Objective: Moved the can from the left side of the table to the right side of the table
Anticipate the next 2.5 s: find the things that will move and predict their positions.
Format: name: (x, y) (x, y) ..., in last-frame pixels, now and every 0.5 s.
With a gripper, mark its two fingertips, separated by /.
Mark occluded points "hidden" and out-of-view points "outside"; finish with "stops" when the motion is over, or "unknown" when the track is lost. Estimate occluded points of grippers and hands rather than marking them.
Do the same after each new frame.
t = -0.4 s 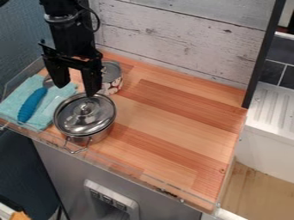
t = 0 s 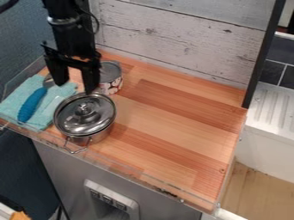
tin can with patterned label: (104, 78) (104, 78) (104, 78) (139, 88) (173, 97) (200, 105)
black robot gripper: (60, 85)/(89, 93) (52, 69)/(77, 78) (57, 72)/(80, 79) (90, 79)/(114, 87) (122, 85)/(148, 95) (148, 91)/(175, 102)

